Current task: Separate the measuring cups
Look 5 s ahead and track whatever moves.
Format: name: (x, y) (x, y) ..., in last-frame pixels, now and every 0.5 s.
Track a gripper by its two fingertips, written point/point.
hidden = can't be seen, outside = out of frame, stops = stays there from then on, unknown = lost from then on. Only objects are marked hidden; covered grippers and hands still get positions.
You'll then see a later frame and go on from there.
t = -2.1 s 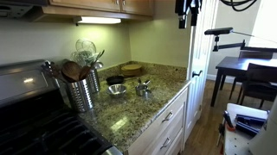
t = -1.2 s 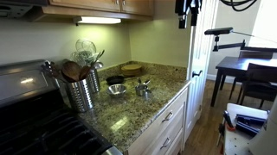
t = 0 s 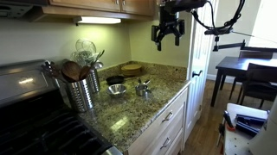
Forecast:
gripper: (176, 45)/(160, 50) (166, 54)/(151, 58) (165, 56)/(150, 60) (163, 62)/(148, 65) (156, 66)/(142, 68) (148, 69)/(136, 72) (145, 74)/(134, 77) (144, 77)/(134, 79) (143, 79)/(136, 81) (142, 80)/(139, 81) (142, 80)/(139, 81)

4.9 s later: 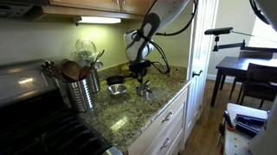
small steel measuring cup: (142, 86) (142, 83) (141, 82) (139, 83) (136, 85) (133, 88) (134, 92) (135, 96) (136, 97) stops
gripper: (142, 80)/(139, 81) (142, 76)/(139, 76) (142, 75)/(139, 76) (138, 76)/(135, 77) (135, 76)/(131, 77) (131, 80)/(127, 81) (131, 85)/(127, 86) (132, 89)/(129, 90) (136, 86)/(127, 90) (143, 81)/(131, 84) (149, 80)/(137, 82)

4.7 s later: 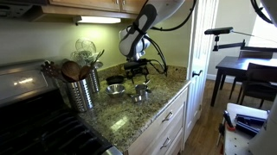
medium steel measuring cup: (142, 88) (142, 88) (142, 88) (142, 88) (143, 87) (144, 86) (149, 82) (154, 78) (158, 78) (162, 79) (161, 81)
gripper: (146, 80)/(134, 83) (151, 81)/(140, 82) (151, 83)/(142, 83) (148, 85)/(145, 85) (148, 84)/(145, 84) (150, 82)/(147, 82) (153, 78)/(149, 78) (159, 73)/(156, 73) (166, 73)/(163, 73) (167, 75)/(164, 75) (166, 78)/(163, 78)

